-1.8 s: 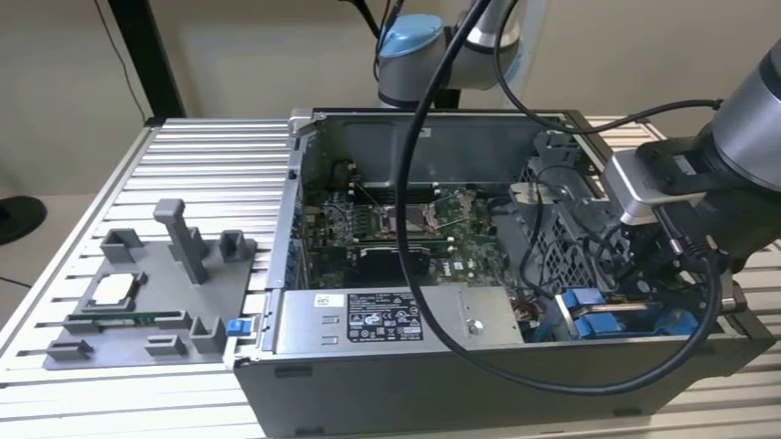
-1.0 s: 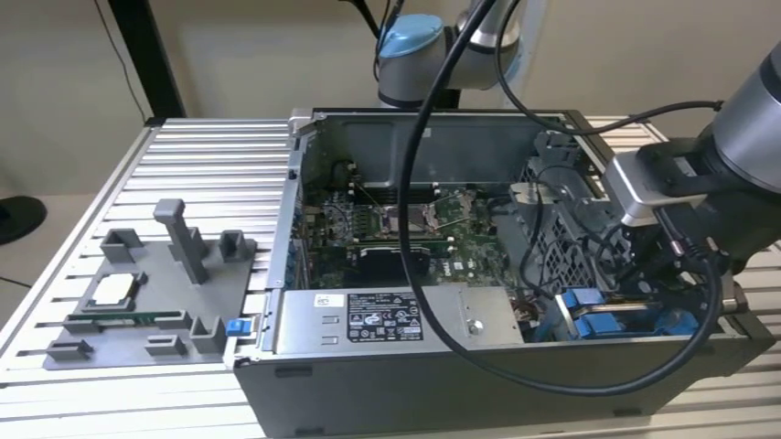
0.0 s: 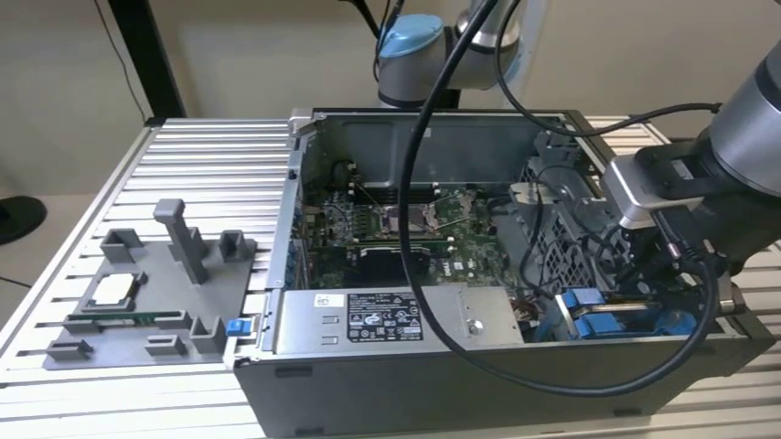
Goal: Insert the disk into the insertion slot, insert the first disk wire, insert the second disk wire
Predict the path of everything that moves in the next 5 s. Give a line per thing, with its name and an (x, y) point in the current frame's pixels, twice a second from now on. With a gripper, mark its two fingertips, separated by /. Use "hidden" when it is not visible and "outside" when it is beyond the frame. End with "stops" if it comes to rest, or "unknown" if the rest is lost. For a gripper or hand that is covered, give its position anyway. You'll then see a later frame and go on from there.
gripper: (627, 283)/(627, 283) (627, 282)/(627, 282) (627, 282)/(627, 282) (627, 283)/(627, 283) (627, 283)/(627, 283) (626, 284)/(626, 284) (625, 285)/(625, 285) (626, 285)/(626, 285) (625, 286)/(625, 286) (612, 243)/(652, 323) (618, 233)/(659, 314)

